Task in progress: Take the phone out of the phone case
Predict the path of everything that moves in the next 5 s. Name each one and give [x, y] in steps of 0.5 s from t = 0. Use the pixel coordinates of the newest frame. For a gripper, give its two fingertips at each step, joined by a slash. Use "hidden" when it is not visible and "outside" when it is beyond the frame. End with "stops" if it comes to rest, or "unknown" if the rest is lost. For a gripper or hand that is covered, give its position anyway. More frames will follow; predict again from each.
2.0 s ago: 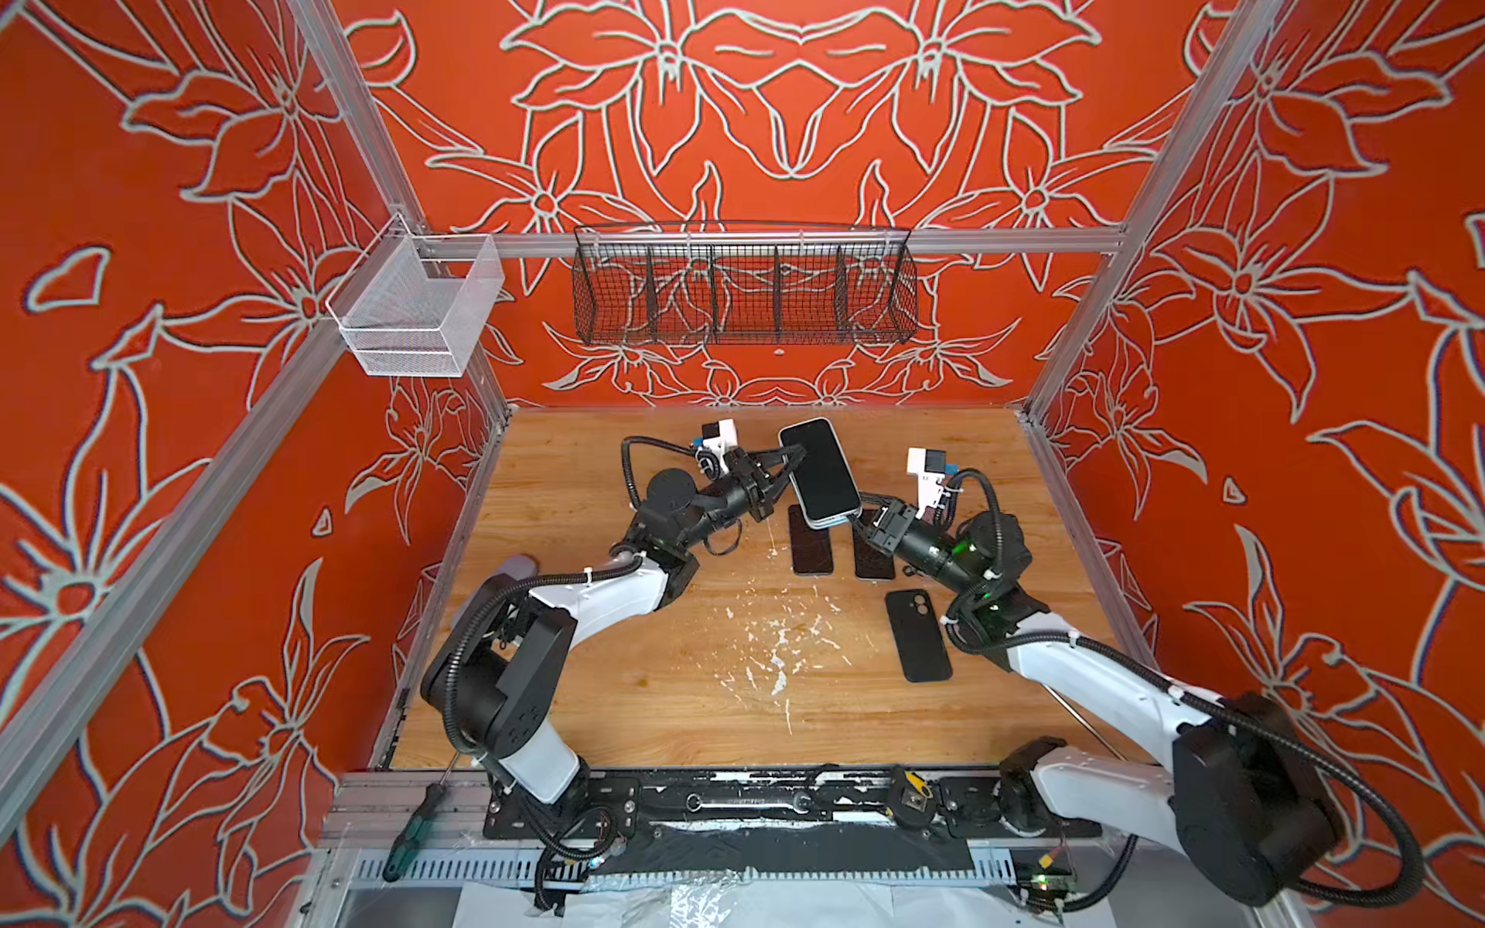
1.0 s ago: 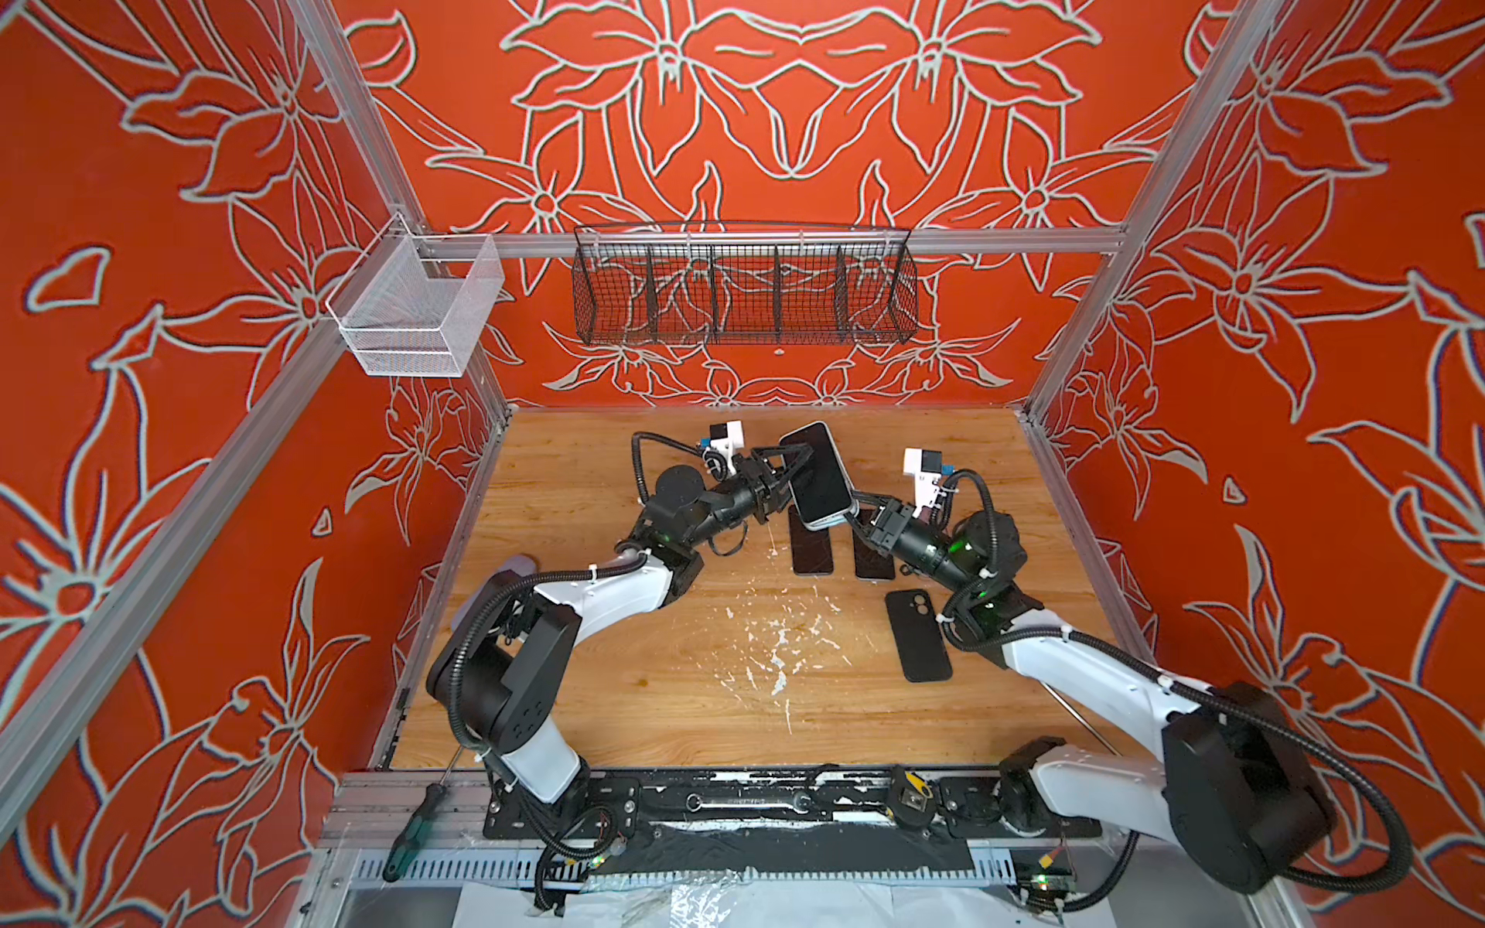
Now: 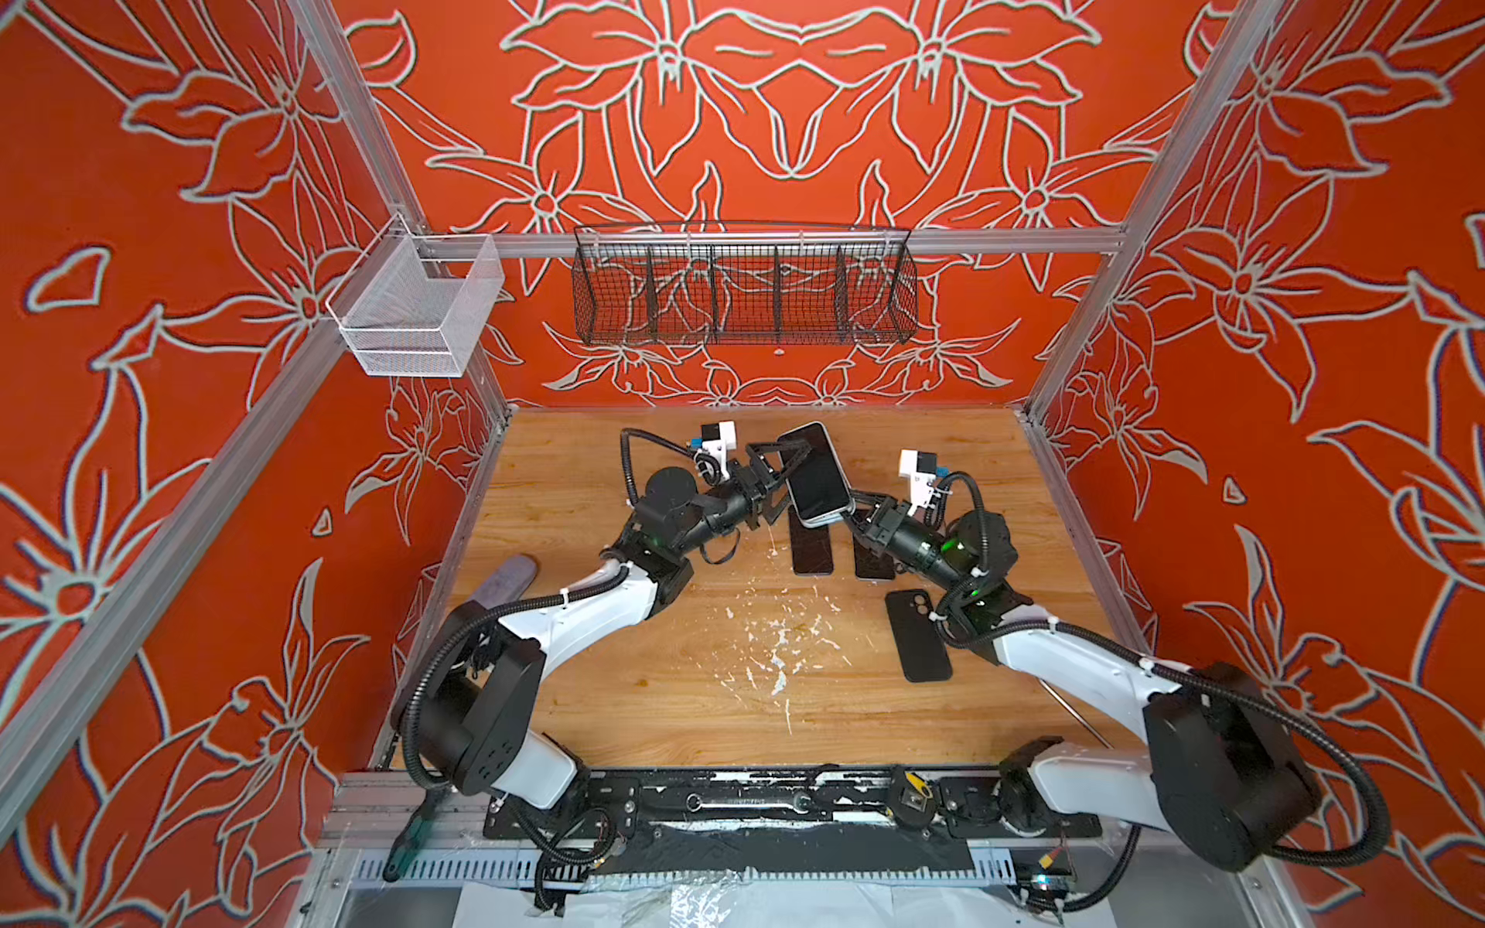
robot's left gripper: [802, 478]/[808, 448] [793, 487]/[800, 455] [785, 498]/[793, 467] [768, 497]/[777, 467] [757, 503]/[765, 471] [758, 506]/[764, 471] [761, 508]/[767, 470] [769, 512]/[772, 470] [799, 506]/[801, 462] [824, 515]/[825, 469] [827, 512]/[826, 466]

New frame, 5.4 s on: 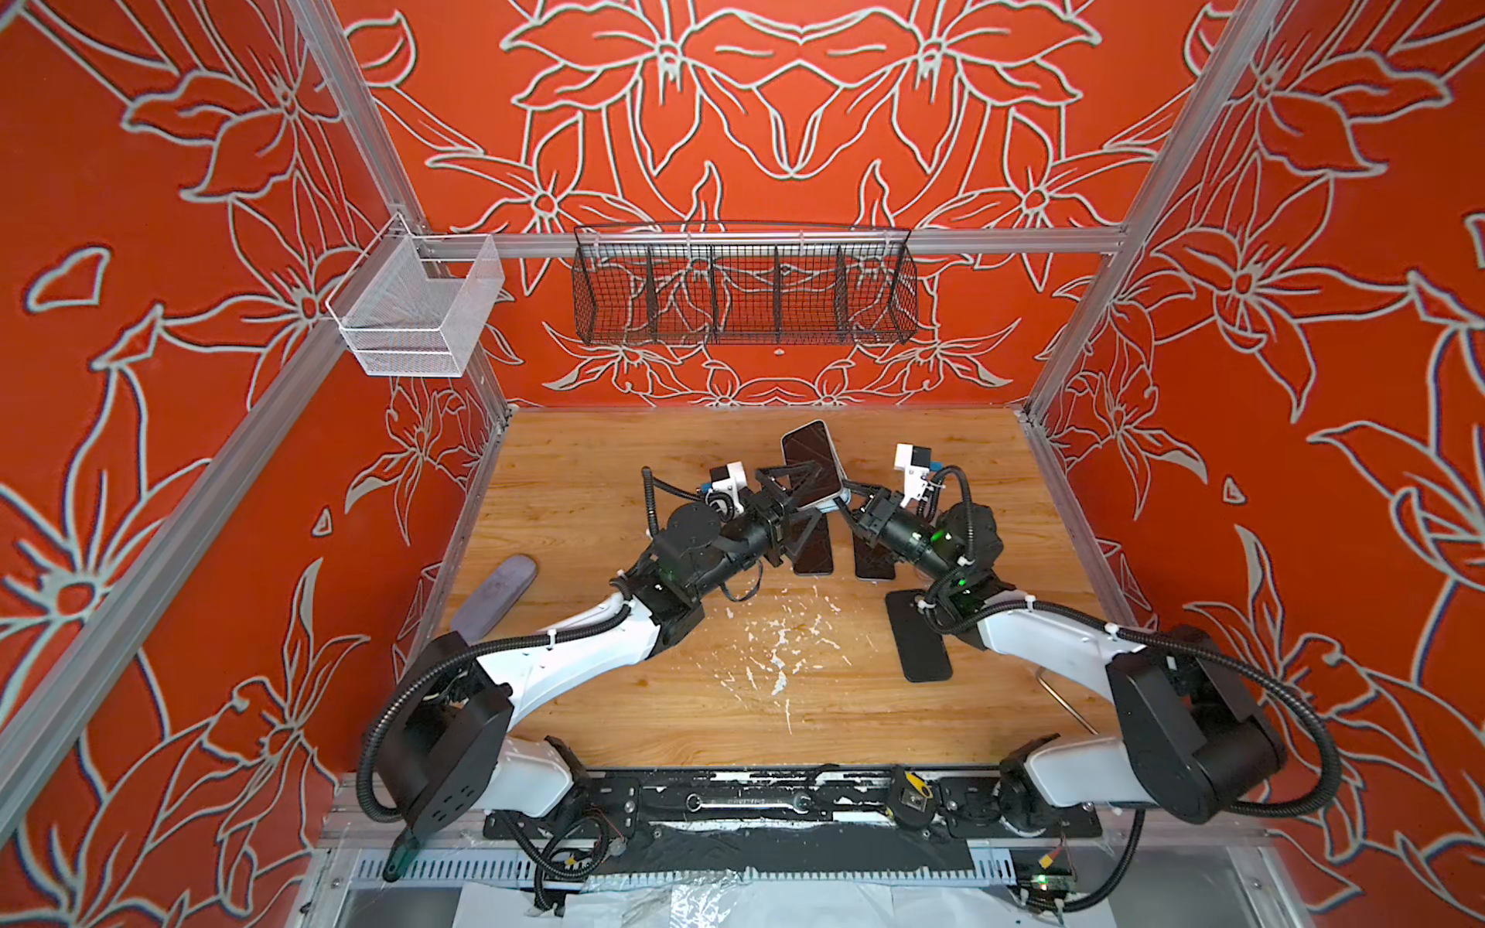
black smartphone: [814, 464] [818, 465] [823, 465] [825, 463] [830, 460] [850, 447] [848, 458] [820, 466] [794, 497] [768, 529] [752, 561]
light blue phone case: [814, 469] [818, 470] [823, 471] [825, 468] [830, 466] [844, 461] [840, 470] [830, 485] [840, 521] [850, 556] [860, 585]
robot's left gripper: [819, 510]/[818, 468] [812, 506]/[815, 477] [816, 492]/[819, 478] [823, 483]/[823, 481] [827, 481]/[828, 479] [847, 462]/[847, 459] [841, 482]/[841, 479] [815, 490]/[816, 488] [811, 506]/[812, 503] [748, 548]/[749, 546] [744, 593]/[745, 591]
robot's right gripper: [826, 482]/[826, 484] [831, 484]/[831, 485] [836, 489]/[836, 490] [837, 489]/[837, 490] [841, 488]/[840, 489] [848, 481]/[849, 483] [841, 490]/[843, 491] [841, 501]/[843, 503] [840, 504]/[842, 506] [867, 555]/[870, 557] [875, 599]/[878, 601]

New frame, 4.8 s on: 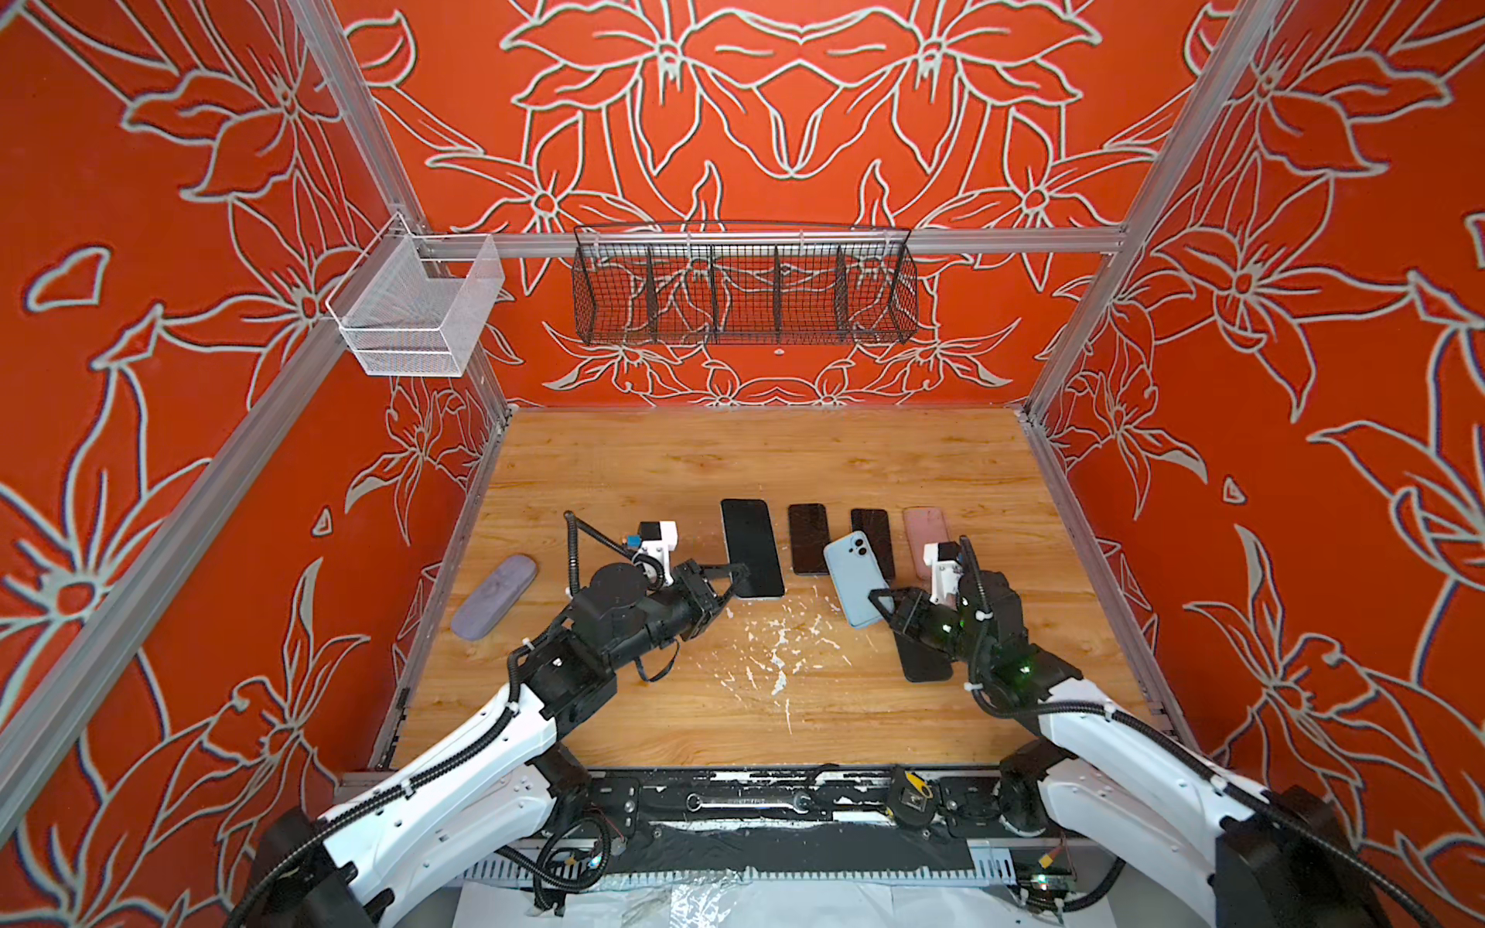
black smartphone: [752, 548] [755, 568] [753, 575] [761, 576] [762, 575] [757, 582] [771, 597] [786, 612] [795, 615] stops
light blue phone case: [856, 578] [863, 594] [858, 613] [856, 628] stops
robot's left gripper: [745, 572]/[746, 571] [748, 589]/[749, 587] [744, 598]/[745, 596] [755, 596]/[756, 594] [755, 596]/[756, 594] [750, 603]/[751, 601] [744, 629]/[746, 627] [777, 638]/[778, 636] [791, 636]/[792, 634] [785, 638]/[789, 632] [770, 651]/[789, 631]
robot's right gripper: [871, 594]/[874, 596] [878, 612]/[881, 614] [869, 625]/[873, 627] [871, 645]/[875, 648] [860, 648]/[881, 662] [860, 639]/[883, 653] [863, 590]/[892, 603] [868, 580]/[897, 591] [873, 577]/[903, 589] stops

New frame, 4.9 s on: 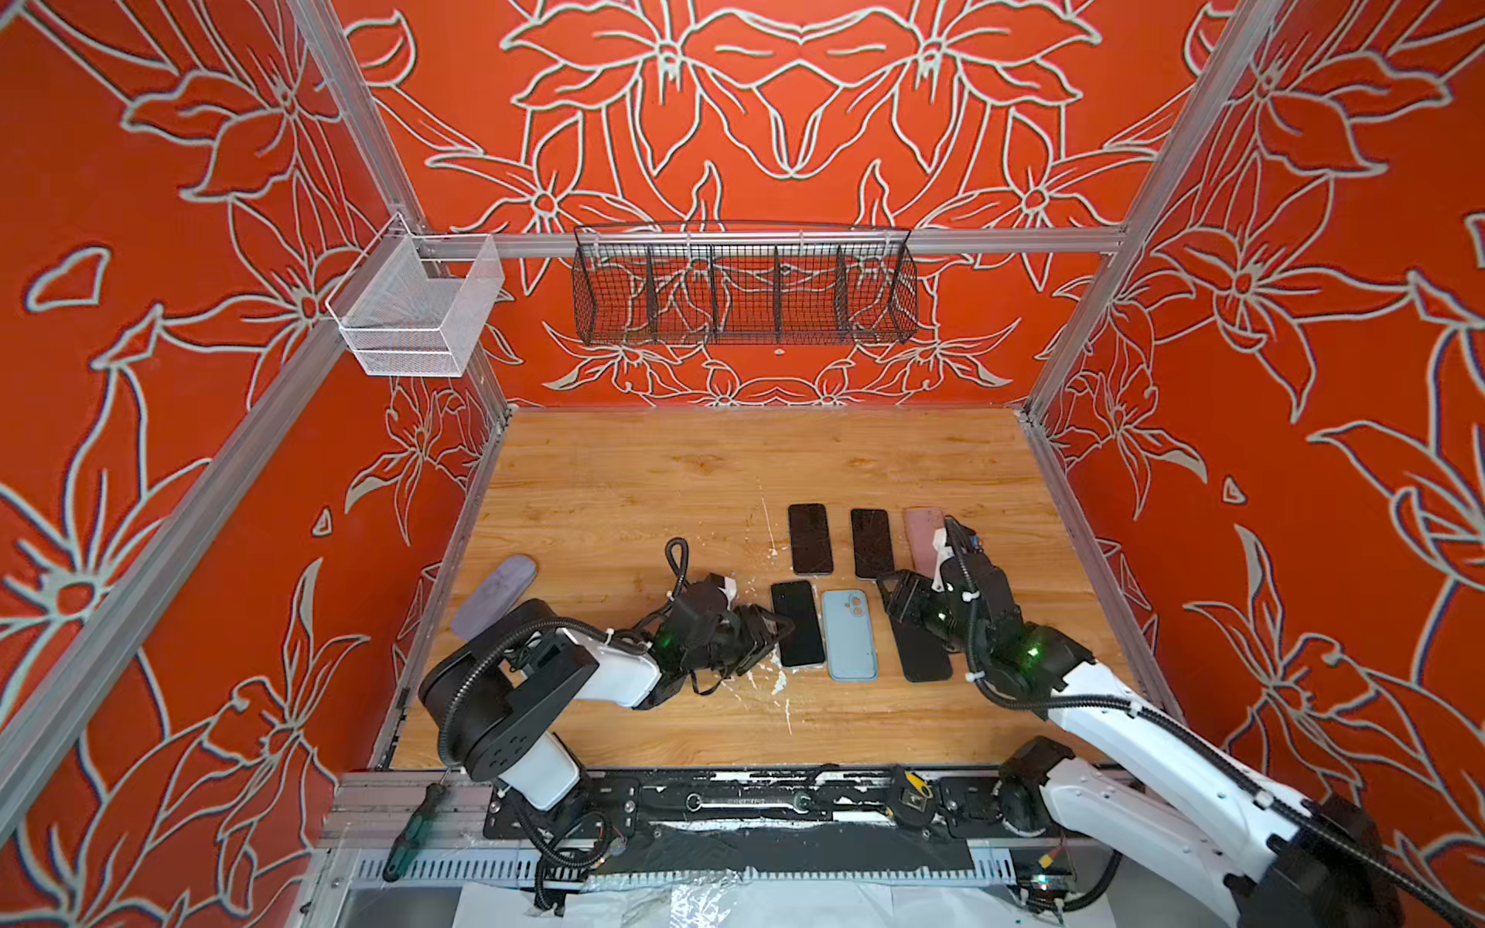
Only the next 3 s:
robot's left gripper: [774, 646]/[791, 628] [754, 615]/[795, 592] [618, 532]/[667, 511] [555, 555]/[611, 542] [562, 559]/[616, 549] [580, 551]/[632, 548] [585, 547]/[636, 546]
robot's right gripper: [881, 577]/[910, 588] [885, 570]/[916, 579] [889, 534]/[941, 543] [902, 526]/[957, 528] [935, 548]/[993, 547] [934, 540]/[990, 539] [929, 542]/[984, 539]

